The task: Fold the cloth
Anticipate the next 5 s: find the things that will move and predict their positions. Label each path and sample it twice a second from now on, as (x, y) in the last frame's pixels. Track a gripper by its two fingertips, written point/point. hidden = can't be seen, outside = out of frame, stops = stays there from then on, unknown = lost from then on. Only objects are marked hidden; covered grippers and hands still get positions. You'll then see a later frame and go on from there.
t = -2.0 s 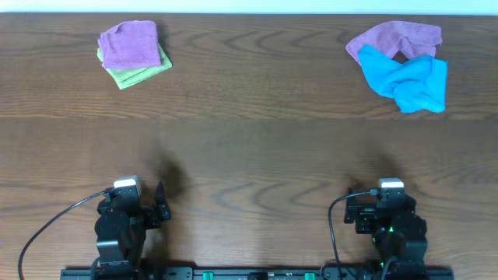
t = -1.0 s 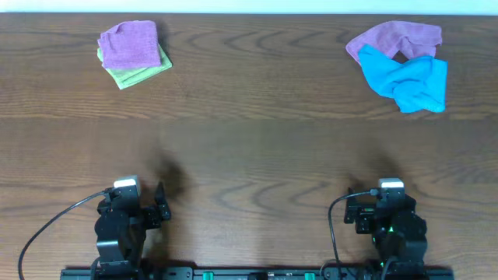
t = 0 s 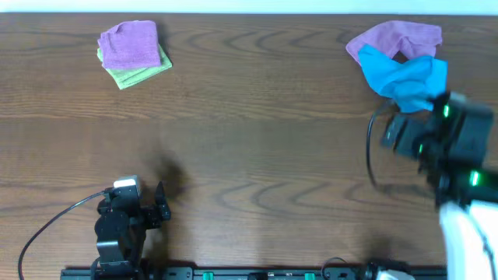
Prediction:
robot's right gripper: (389, 121)/(432, 134) (416, 54)/(457, 71) (416, 61)/(453, 76) (409, 61)/(443, 70) (422, 75)/(441, 81) (428, 76)/(428, 76) (423, 42)/(437, 44) (434, 60)/(457, 67) (424, 72)/(440, 79) (425, 69)/(437, 74) (424, 75)/(424, 75)

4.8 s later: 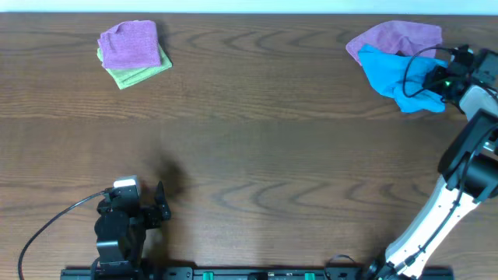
blue cloth: (406, 78) (407, 73) (386, 79) (308, 116) (233, 149) (225, 140) (262, 104) (281, 87) stops
robot's left gripper: (122, 188)/(160, 184) (122, 188)/(160, 184) (122, 188)/(160, 184) (122, 188)/(160, 184) (122, 188)/(160, 184) (122, 188)/(160, 184) (122, 188)/(160, 184) (125, 186)/(162, 182) (138, 182)/(173, 176) (147, 186)/(181, 179) (151, 188)/(184, 180)
robot's right gripper: (427, 75)/(427, 75) (423, 66)/(423, 66) (389, 51)/(389, 51) (309, 94)/(309, 94) (226, 131)/(226, 131) (230, 98)/(230, 98) (305, 38)/(311, 36) (290, 53)/(317, 47) (248, 88)/(267, 76) (233, 107)/(250, 94) (234, 112)/(248, 101)

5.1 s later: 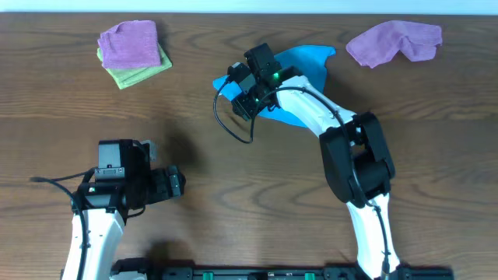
blue cloth: (281, 87) (280, 87) (271, 106) (249, 129) (248, 130) (250, 128) stops
robot's left gripper: (151, 188)/(184, 180) (151, 189)/(184, 180) (151, 186)/(184, 178) (151, 185)/(184, 177) (164, 185)/(192, 168) (180, 175)/(201, 154) (189, 161)/(205, 141) (211, 159)/(214, 155) (210, 151)/(211, 150) (204, 141)/(204, 140) (205, 141)/(205, 140)
robot's right gripper: (234, 112)/(248, 101) (240, 104)/(244, 102) (238, 112)/(238, 112) (245, 113)/(264, 96) (262, 112)/(282, 100) (284, 108)/(303, 101) (285, 107)/(304, 101) (300, 109)/(317, 106) (288, 142)/(302, 142) (276, 158)/(289, 160) (258, 163)/(270, 165)

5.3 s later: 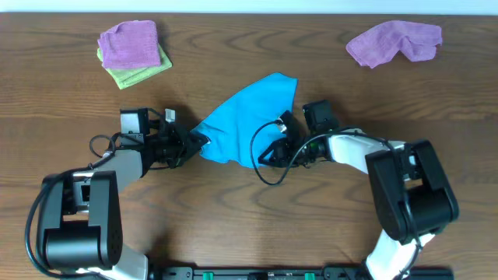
blue cloth: (250, 126) (249, 108) (247, 86) (247, 75) (250, 58) (255, 52) (259, 75) (258, 104) (260, 127) (262, 145) (263, 142)
robot's left gripper: (206, 141)/(206, 141) (205, 120)/(205, 120) (196, 54)/(196, 53) (192, 47)/(192, 47) (193, 33)/(193, 33) (199, 21)/(199, 20) (209, 67)/(209, 67) (208, 114)/(209, 114) (210, 154)/(210, 154) (212, 187)/(212, 187) (213, 182)/(213, 181)
robot's right gripper: (260, 162)/(266, 162) (276, 152)/(276, 152) (293, 97)/(293, 97) (304, 68)/(304, 68) (304, 35)/(304, 35) (309, 31)/(309, 31) (311, 68)/(311, 68) (309, 97)/(309, 97) (309, 140)/(309, 140) (312, 177)/(312, 177) (310, 165)/(310, 165)

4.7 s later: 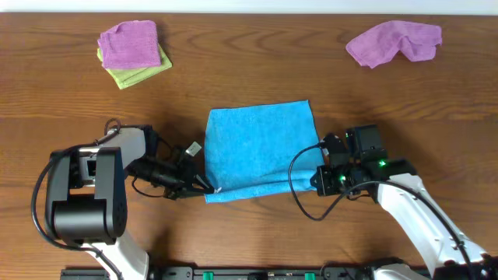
blue cloth: (262, 151) (263, 136) (263, 128) (263, 124) stops
robot's left gripper: (212, 193)/(213, 192) (211, 160)/(211, 159) (215, 129)/(215, 129) (211, 114)/(211, 114) (211, 113)/(211, 113) (204, 115)/(211, 110) (192, 111)/(207, 101) (218, 100)/(220, 99) (218, 112)/(219, 112) (217, 118)/(217, 117) (217, 118)/(217, 118)
robot's right gripper: (312, 182)/(312, 182) (310, 148)/(310, 148) (310, 127)/(310, 127) (307, 111)/(307, 111) (305, 108)/(305, 108) (303, 109)/(312, 107) (298, 108)/(325, 107) (295, 120)/(325, 130) (304, 130)/(331, 145) (300, 122)/(324, 137) (297, 115)/(304, 120)

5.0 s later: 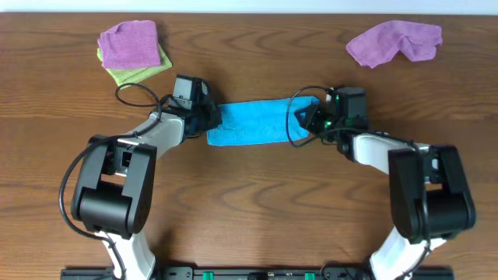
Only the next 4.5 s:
blue cloth: (263, 121) (261, 121) (253, 121) (245, 120) (236, 120) (231, 119) stops
robot's left gripper: (217, 118)/(217, 118) (216, 118)/(217, 118) (217, 110)/(218, 110) (215, 113)/(216, 113) (185, 103)/(186, 103) (174, 100)/(175, 100) (173, 100)/(174, 99) (150, 110)/(176, 97) (165, 124)/(192, 108) (189, 145)/(211, 127)
robot's right gripper: (297, 115)/(304, 120) (301, 117)/(301, 117) (279, 113)/(279, 113) (258, 102)/(258, 102) (228, 107)/(228, 107) (214, 119)/(216, 118) (200, 126)/(215, 120) (225, 121)/(254, 112) (283, 132)/(316, 120) (322, 188)/(358, 181)

